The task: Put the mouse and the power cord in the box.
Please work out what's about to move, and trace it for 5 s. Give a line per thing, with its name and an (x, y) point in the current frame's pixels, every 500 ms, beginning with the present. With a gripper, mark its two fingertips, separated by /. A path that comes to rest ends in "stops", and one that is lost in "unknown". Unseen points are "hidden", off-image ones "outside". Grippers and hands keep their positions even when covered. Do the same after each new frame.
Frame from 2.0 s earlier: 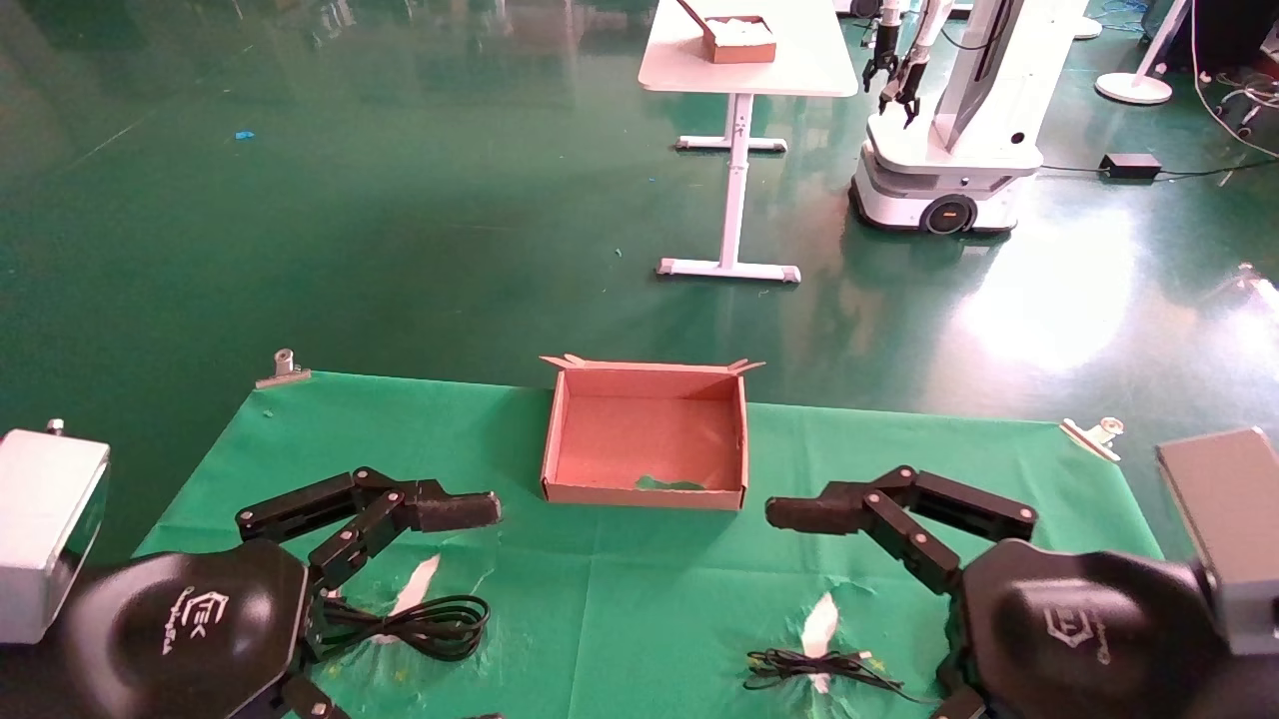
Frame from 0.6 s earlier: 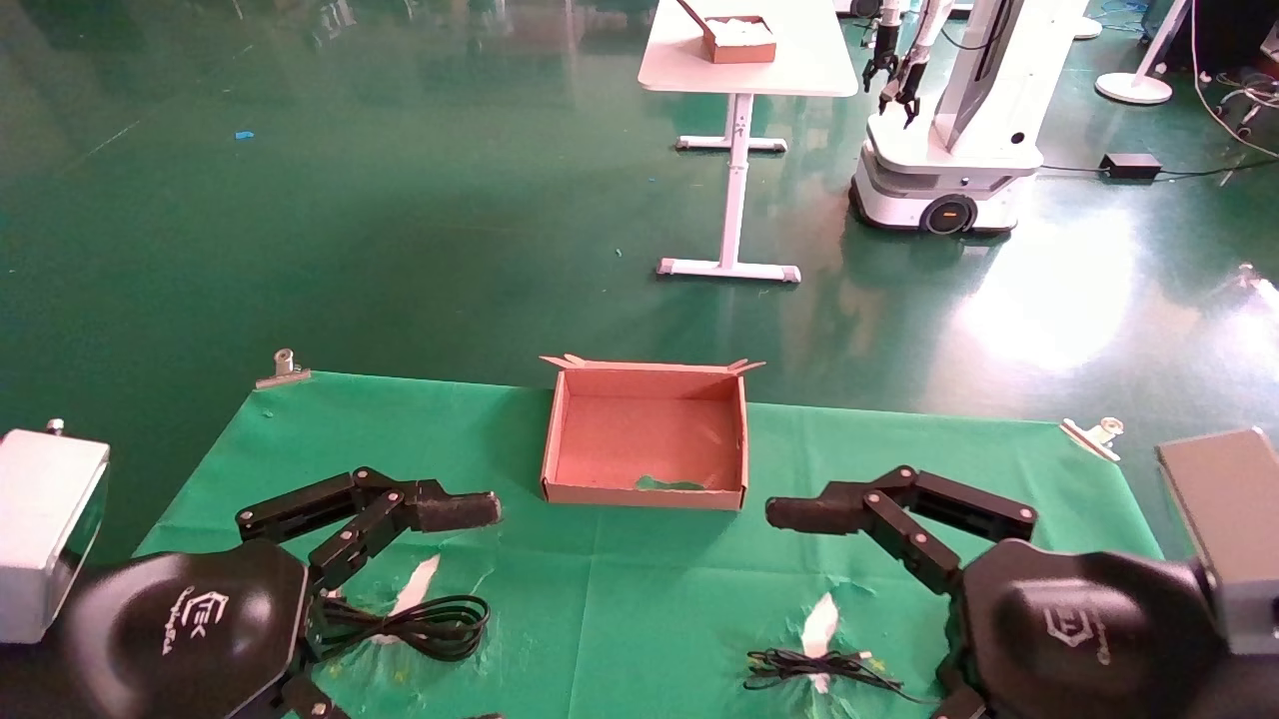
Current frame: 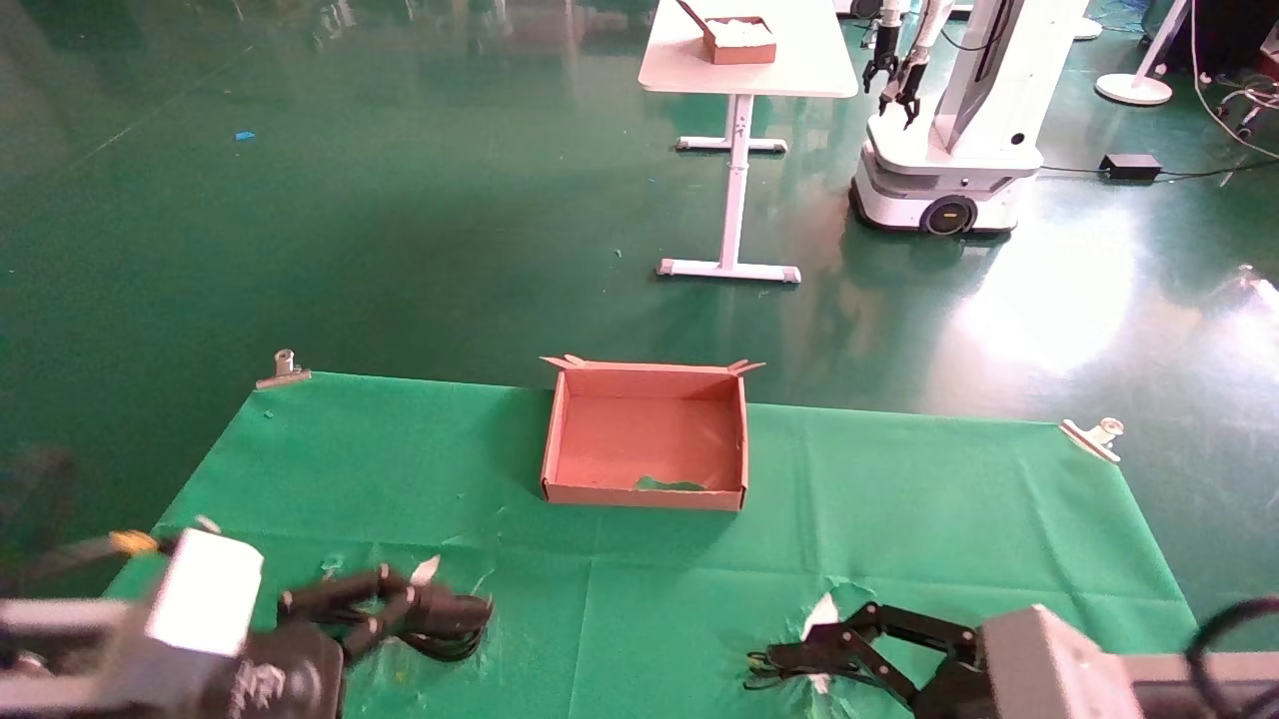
coiled black power cord: (380, 631) (380, 631) (380, 631) (380, 631) (380, 631) (380, 631) (380, 631) (380, 631) (384, 615) (384, 608) (388, 582)
robot's left gripper: outside/(480, 639) outside/(430, 655) (409, 693)/(411, 605) (390, 638)/(394, 559) (385, 637)/(391, 559) (385, 637)/(391, 559) (385, 637)/(391, 559) (386, 634)/(392, 563) (390, 623)/(394, 575) (393, 608)/(394, 590) (409, 578)/(409, 567)
robot's right gripper: outside/(801, 649) outside/(844, 645) outside/(868, 643) outside/(892, 643) outside/(889, 629) (836, 680)/(835, 592) (818, 677)/(819, 595) (818, 677)/(818, 599) (815, 666)/(815, 610) (812, 649)/(812, 627) (816, 594)/(816, 587)

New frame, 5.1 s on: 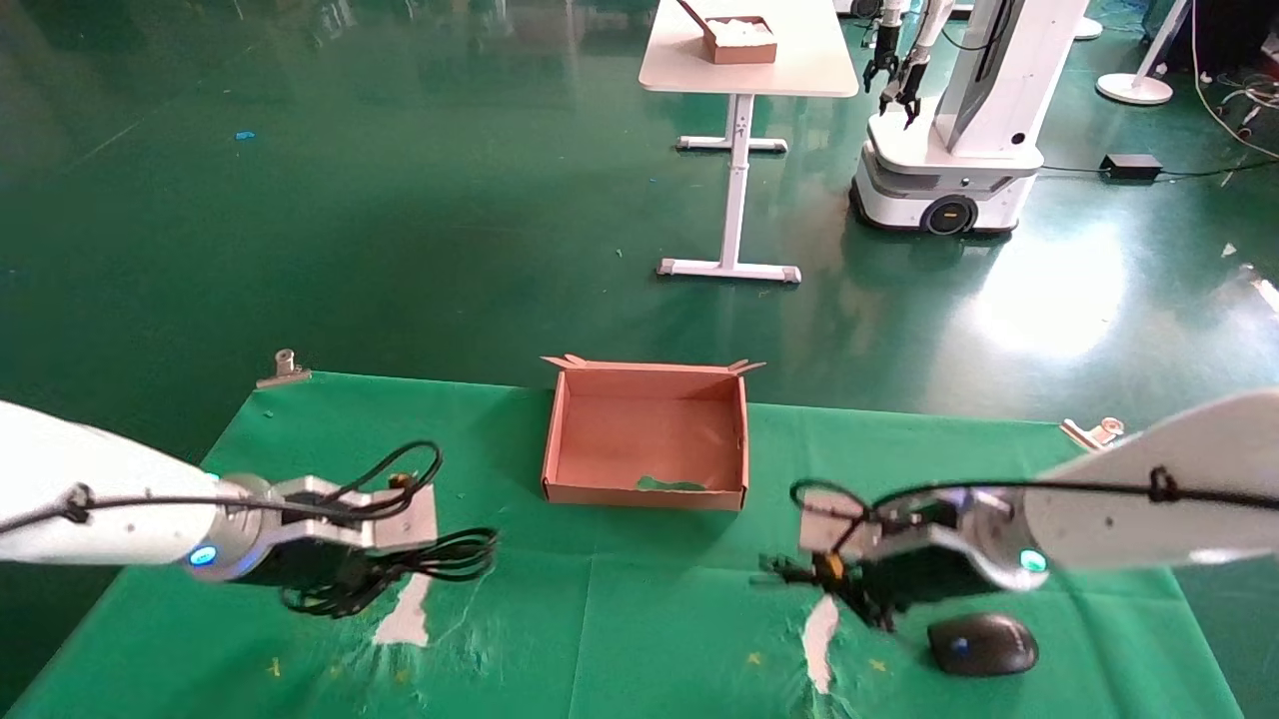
coiled black power cord: (390, 571) (571, 439) (647, 424) (650, 455) (652, 467) stops
black wired mouse: (981, 645) (936, 536) (995, 472) (981, 421) (849, 408) (702, 432) (636, 456) stops
robot's left gripper: (426, 554)/(426, 543) (595, 415)/(594, 405) (634, 436)/(635, 426) (637, 440)/(638, 425) (509, 398)/(502, 363) (405, 420)/(387, 362) (403, 425)/(383, 359) stops
robot's right gripper: (818, 564)/(819, 558) (884, 413)/(885, 407) (988, 327)/(990, 321) (967, 285)/(970, 278) (863, 272)/(865, 265) (674, 302)/(674, 296) (643, 388)/(642, 383) (653, 396)/(651, 385) (654, 412)/(649, 379) (646, 496)/(651, 430) (640, 551)/(663, 466)

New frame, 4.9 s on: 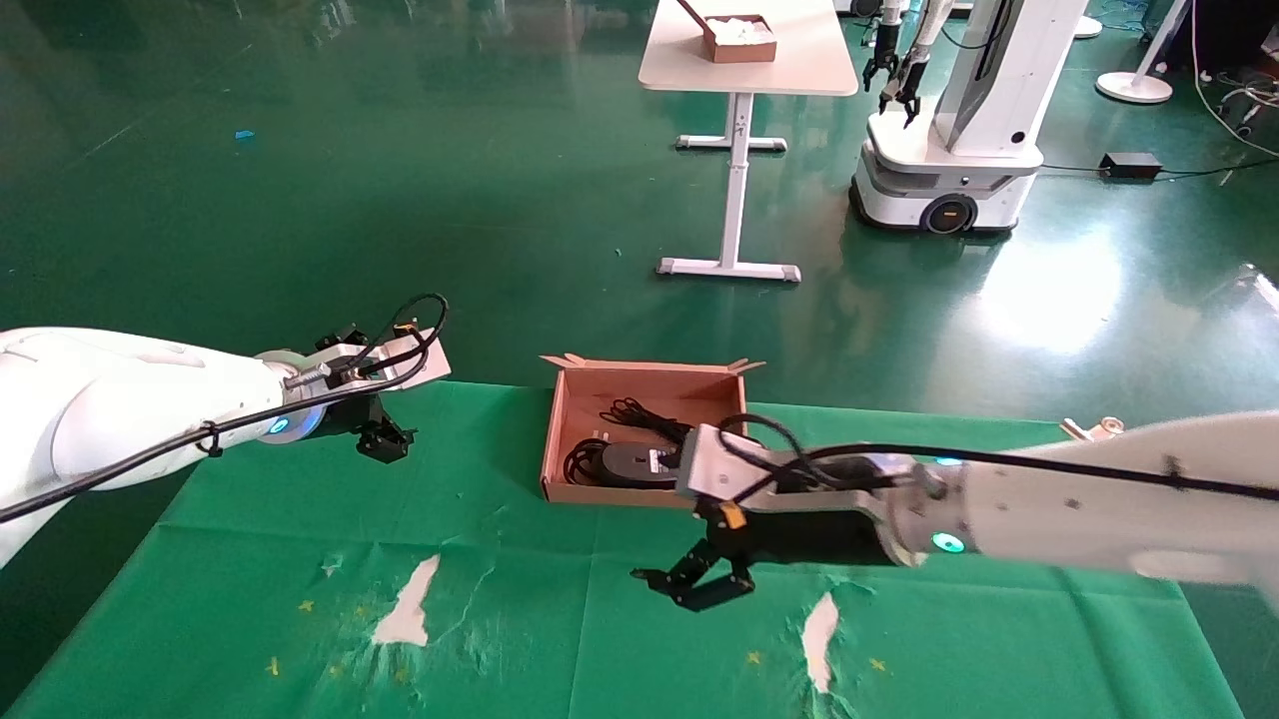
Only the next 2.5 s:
robot's left gripper: (403, 426)/(383, 360) (441, 497)/(415, 434) (516, 582)/(484, 519) (563, 612)/(532, 536) (541, 646)/(522, 524) outside/(471, 541)
robot's right gripper: (640, 543)/(660, 461) (659, 573)/(688, 476) (730, 630)/(752, 493) (780, 688)/(790, 515) stops

